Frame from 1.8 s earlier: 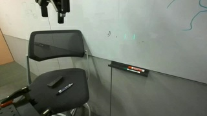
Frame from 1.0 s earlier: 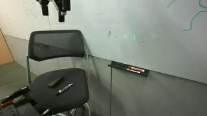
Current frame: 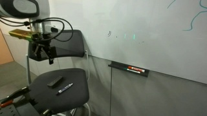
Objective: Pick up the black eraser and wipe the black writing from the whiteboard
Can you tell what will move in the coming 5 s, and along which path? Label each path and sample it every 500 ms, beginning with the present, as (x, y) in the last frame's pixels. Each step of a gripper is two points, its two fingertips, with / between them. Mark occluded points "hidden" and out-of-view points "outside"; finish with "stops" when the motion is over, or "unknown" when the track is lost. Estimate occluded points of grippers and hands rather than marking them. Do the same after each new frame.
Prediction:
black eraser: (55, 82) (55, 82) (55, 82) (55, 82) (55, 82) (55, 82) (55, 82) (55, 78) (68, 65) (83, 51) (93, 41)
gripper: (51, 63)/(40, 60) (45, 77)/(35, 74) (48, 81)/(40, 78) (54, 79)/(45, 79) (57, 79)/(48, 79) (59, 80)/(51, 79) (60, 81)/(53, 81) (58, 80)/(52, 79) (70, 64)/(65, 63) (88, 51)/(83, 51) (96, 40)/(91, 40)

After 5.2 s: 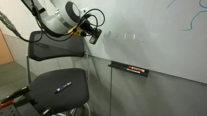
black eraser: (95, 36) (89, 41) (91, 45) (98, 42) (102, 40) (104, 39) (106, 39) (108, 38) (110, 38) (111, 38) (105, 43)
gripper: (98, 37)/(93, 36) (90, 43)/(86, 41) (93, 45)/(89, 44) (100, 42)/(96, 41) (103, 39)/(99, 39) (106, 40)/(102, 39) (109, 39)/(105, 39) (110, 38)/(106, 38) (114, 37)/(110, 37) (116, 36)/(111, 36) (110, 43)/(105, 43)

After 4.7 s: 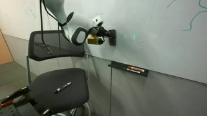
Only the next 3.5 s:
black eraser: (112, 37) (99, 48) (86, 59) (69, 68) (54, 78) (52, 81) stops
gripper: (114, 38)/(110, 38) (107, 45)/(103, 46) (90, 57)/(85, 58) (72, 67)/(67, 68) (59, 77)/(52, 78) (48, 83)/(40, 83) (52, 81)/(45, 81) (56, 78)/(45, 79)

